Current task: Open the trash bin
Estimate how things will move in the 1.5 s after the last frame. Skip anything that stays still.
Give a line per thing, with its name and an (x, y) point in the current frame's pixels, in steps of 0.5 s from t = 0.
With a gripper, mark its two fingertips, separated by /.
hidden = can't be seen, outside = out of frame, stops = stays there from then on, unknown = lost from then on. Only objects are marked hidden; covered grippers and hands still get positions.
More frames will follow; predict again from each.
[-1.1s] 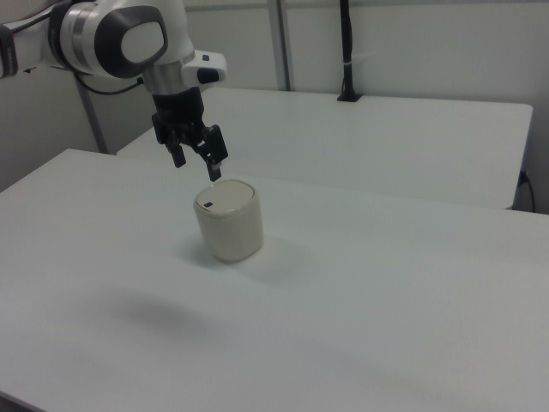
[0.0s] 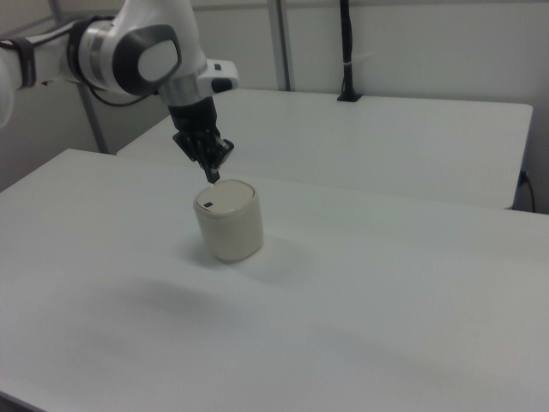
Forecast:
gripper: (216, 180)/(216, 179) (222, 192)/(222, 192) (224, 200)/(223, 200) (222, 192)/(221, 192)

